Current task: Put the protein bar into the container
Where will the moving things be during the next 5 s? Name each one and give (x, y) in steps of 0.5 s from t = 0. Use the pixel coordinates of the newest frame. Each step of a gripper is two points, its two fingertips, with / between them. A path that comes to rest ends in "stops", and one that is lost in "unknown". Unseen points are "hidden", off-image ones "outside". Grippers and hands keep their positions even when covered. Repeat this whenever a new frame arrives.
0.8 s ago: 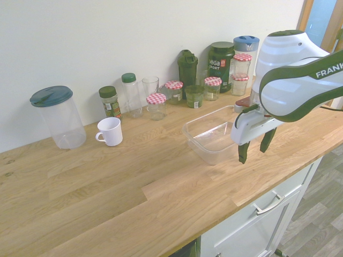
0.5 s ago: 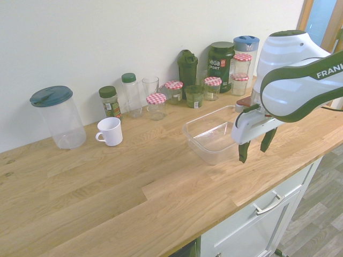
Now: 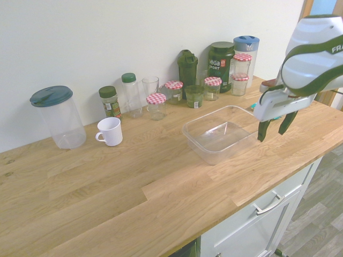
yellow and teal protein bar: (266, 111) (266, 111) (266, 111) (266, 111) (266, 111) (266, 111) (266, 111) (266, 111) (265, 110) (267, 97) (259, 96)
robot gripper: (260, 141)/(281, 134) (271, 114)/(289, 109) (267, 104)/(284, 99) (259, 107)/(276, 101) (257, 111)/(273, 105) (256, 113)/(272, 107) (257, 114)/(270, 108) (258, 113)/(267, 109) (258, 112)/(266, 108) (261, 99)/(269, 95) (252, 99)/(260, 94)

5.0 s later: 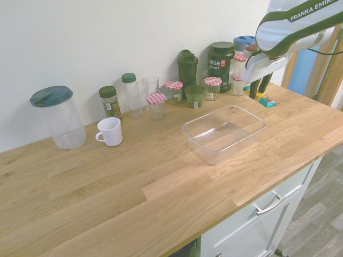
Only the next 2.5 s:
yellow and teal protein bar: (259, 96) (245, 107) (240, 115) (237, 119) (240, 123) (240, 129)
robot gripper: (252, 99)/(260, 94) (238, 110)/(246, 105) (233, 117)/(241, 112) (230, 121)/(238, 116) (233, 122)/(242, 117) (231, 121)/(246, 112)

